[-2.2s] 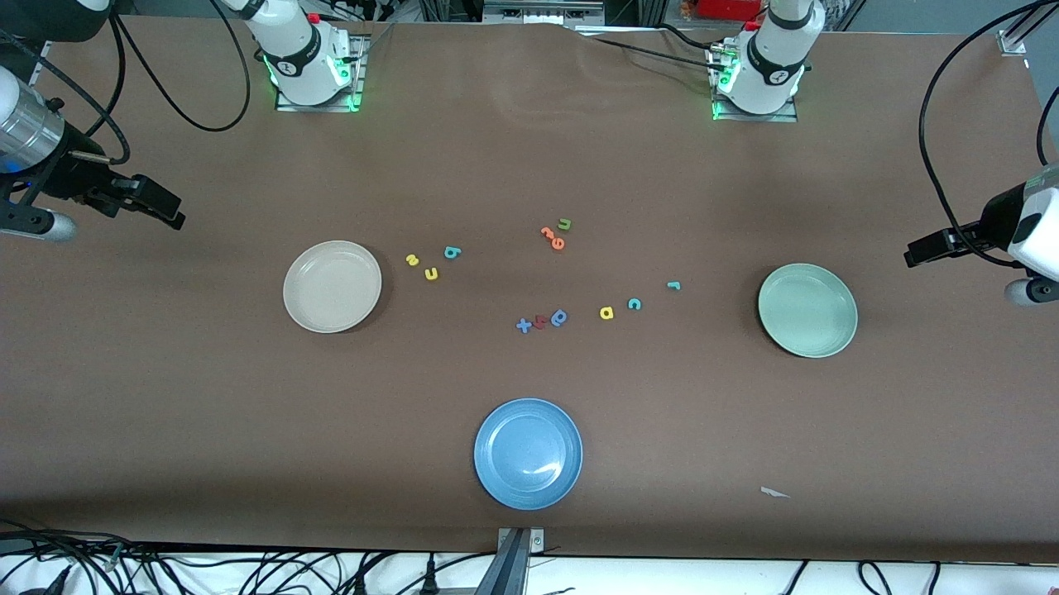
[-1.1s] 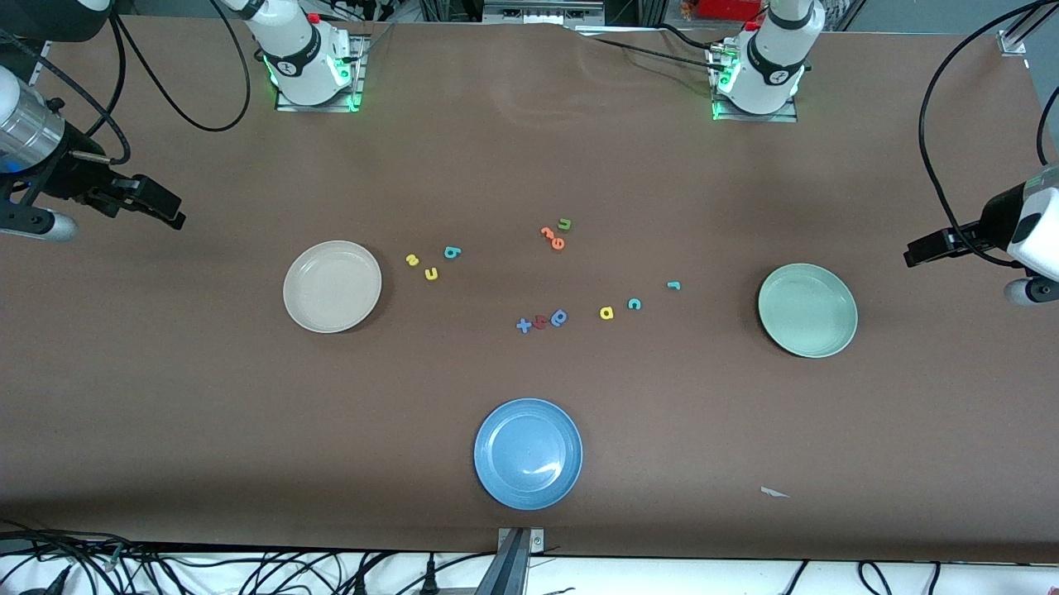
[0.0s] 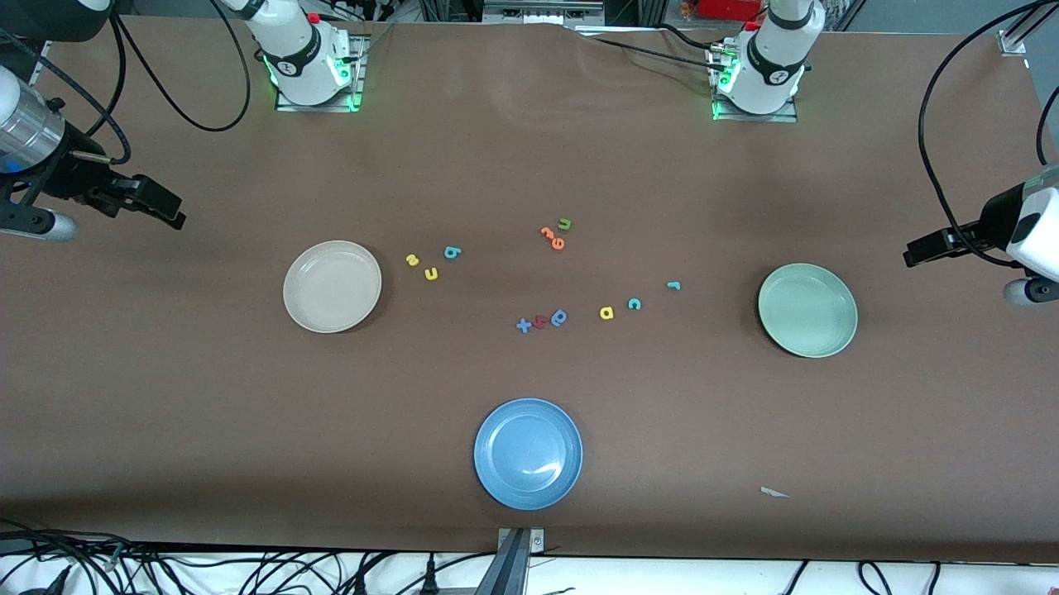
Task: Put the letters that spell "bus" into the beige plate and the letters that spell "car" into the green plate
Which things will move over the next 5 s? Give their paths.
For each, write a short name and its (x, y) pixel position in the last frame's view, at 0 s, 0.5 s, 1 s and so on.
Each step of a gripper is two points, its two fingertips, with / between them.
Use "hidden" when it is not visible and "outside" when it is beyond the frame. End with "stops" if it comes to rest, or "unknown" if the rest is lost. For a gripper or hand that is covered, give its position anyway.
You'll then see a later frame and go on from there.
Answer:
robot's left gripper: (907, 259)/(968, 247) (906, 259)/(967, 247) (905, 259)/(967, 247) (905, 259)/(967, 247) (905, 259)/(967, 247) (905, 259)/(967, 247) (880, 260)/(940, 248) (797, 287)/(849, 270) (723, 320)/(762, 297) (681, 302)/(713, 282) (664, 286)/(694, 269)
robot's right gripper: (121, 213)/(180, 224) (121, 213)/(180, 224) (121, 213)/(180, 224) (121, 213)/(180, 224) (121, 213)/(180, 224) (121, 213)/(180, 224) (121, 213)/(181, 224) (122, 213)/(181, 223) (171, 214)/(231, 221) (290, 240)/(342, 252) (375, 231)/(416, 254)

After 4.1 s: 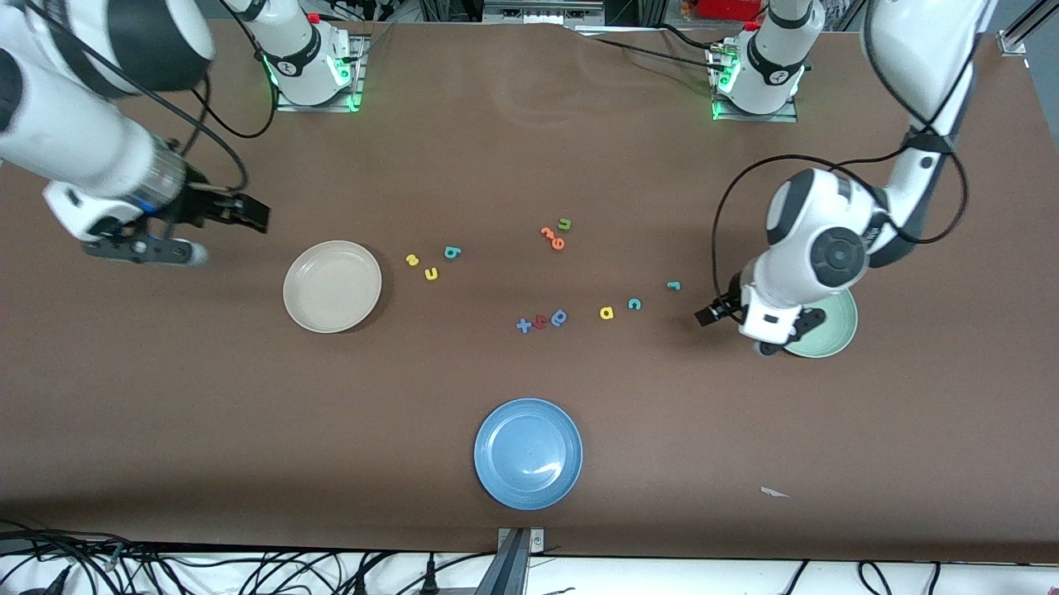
robot's left gripper: (703, 315)/(740, 293) (674, 295)/(706, 277) (663, 285)/(692, 269) (667, 285)/(688, 273) (665, 289)/(686, 276) (665, 289)/(685, 278) (667, 288)/(680, 281) (672, 290)/(679, 286) (683, 298)/(690, 294) (772, 293)/(780, 290) (799, 295)/(807, 293)
robot's right gripper: (204, 222)/(262, 227) (325, 240)/(374, 255) (395, 230)/(431, 256) (432, 234)/(458, 264) (445, 248)/(460, 268) (447, 246)/(460, 265) (445, 244)/(459, 262) (450, 247)/(458, 257) (441, 241)/(450, 251) (354, 263)/(367, 270) (335, 272)/(348, 278)

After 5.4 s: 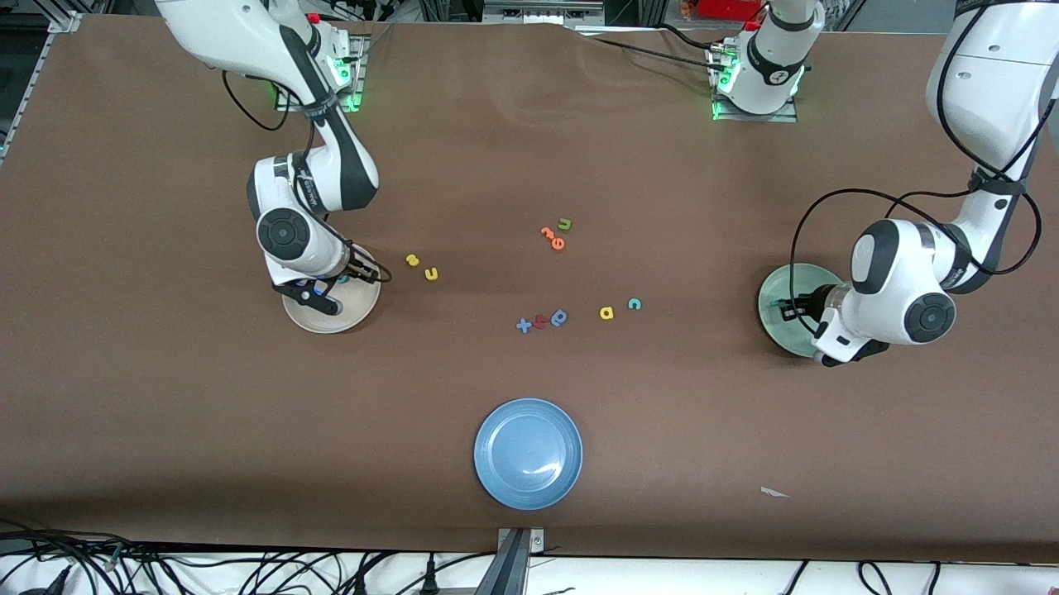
robot's left gripper: (784, 304)/(801, 299) (740, 303)/(780, 284) (658, 308)/(690, 284) (626, 308)/(656, 283) (627, 313)/(659, 291) (626, 313)/(659, 299) (627, 310)/(655, 299) (624, 306)/(650, 296) (630, 305)/(642, 300) (633, 308)/(644, 303) (698, 325)/(709, 318)
robot's right gripper: (337, 261)/(366, 275) (386, 247)/(421, 273) (406, 261)/(426, 290) (427, 256)/(442, 281) (429, 259)/(443, 282) (425, 264)/(437, 284) (429, 271)/(435, 281) (419, 267)/(426, 277) (351, 268)/(361, 276) (306, 267)/(317, 274) (308, 261)/(336, 279)

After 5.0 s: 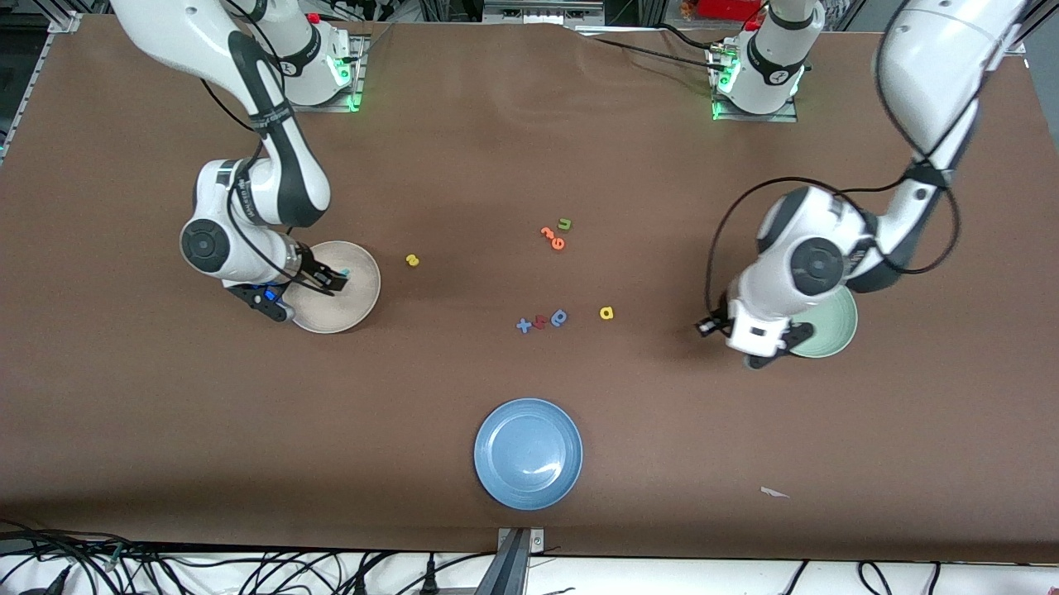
yellow letter s: (412, 259) (412, 259) hidden hidden hidden hidden hidden hidden (361, 296) stops
robot's left gripper: (704, 325)/(715, 319) (809, 308)/(821, 303) (806, 296)/(819, 293) (796, 306)/(830, 296) (711, 325)/(746, 300) (620, 317)/(656, 297) (591, 317)/(626, 302) (597, 321)/(628, 311) (593, 317)/(624, 307) stops
robot's right gripper: (309, 260)/(339, 279) (369, 239)/(400, 265) (397, 243)/(417, 259) (401, 252)/(420, 268) (407, 257)/(419, 266) (408, 257)/(417, 264) (373, 265)/(383, 272) (345, 283)/(357, 289) (335, 274)/(373, 293) (297, 275)/(345, 284) (209, 255)/(268, 258)

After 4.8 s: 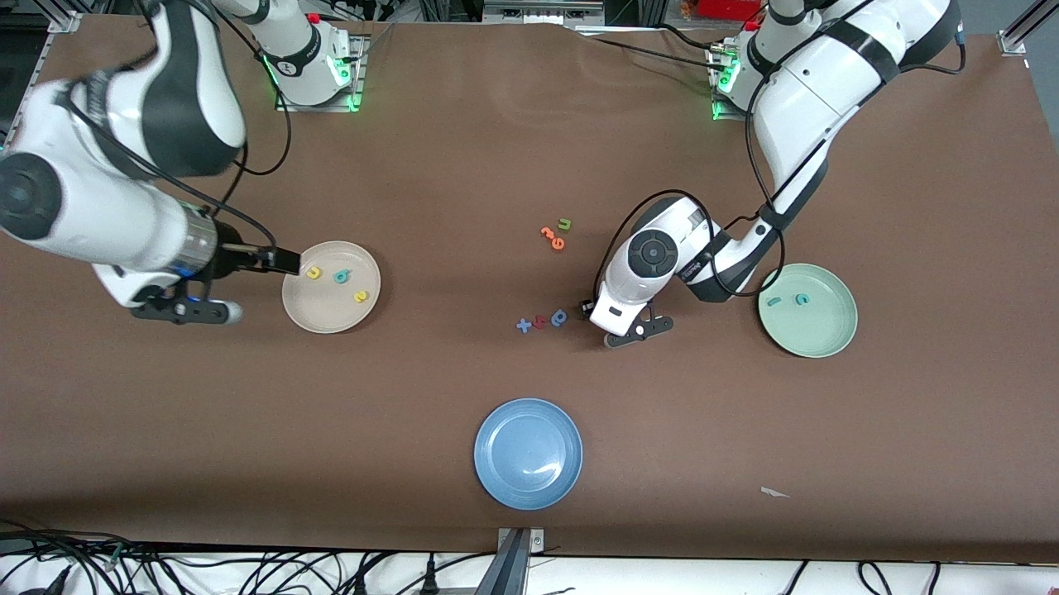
robot's left gripper: (593, 314)/(621, 306) (597, 314)/(618, 307) (601, 314)/(613, 311) (623, 318)/(635, 313) (734, 312)/(747, 307) (818, 308)/(831, 303) (833, 303)/(846, 298) (834, 314)/(869, 302) (919, 293)/(974, 278) (970, 269)/(1033, 255) (960, 284)/(1019, 265)
robot's right gripper: (240, 264)/(294, 268) (184, 249)/(247, 253) (157, 245)/(226, 247) (119, 237)/(180, 243) (120, 210)/(179, 215) stops

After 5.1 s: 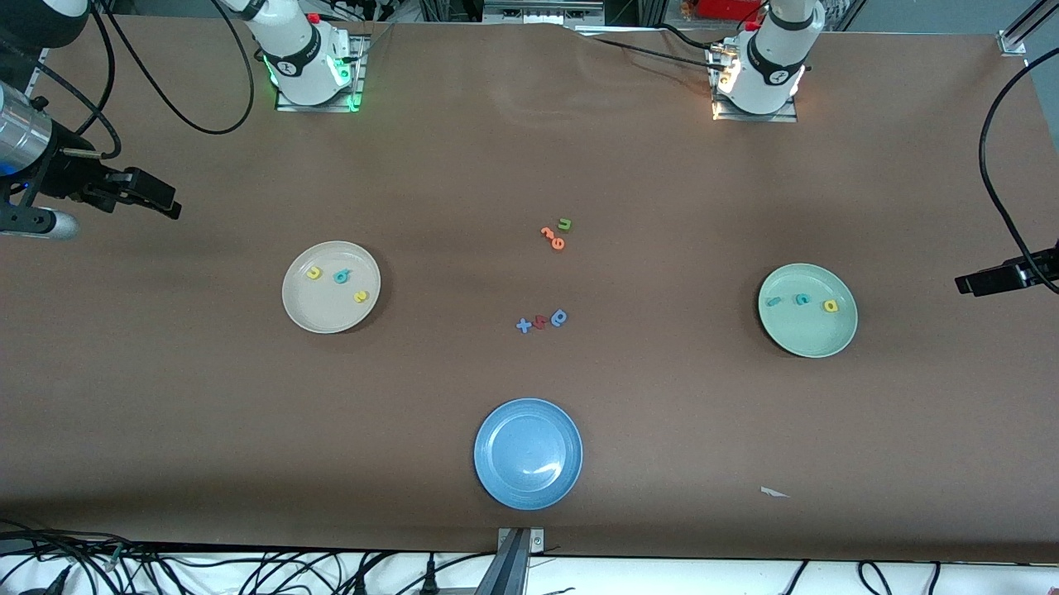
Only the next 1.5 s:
robot's left gripper: (959, 284)/(1020, 264) (962, 280)/(1022, 264) (915, 275)/(978, 264) (925, 276)/(990, 264)

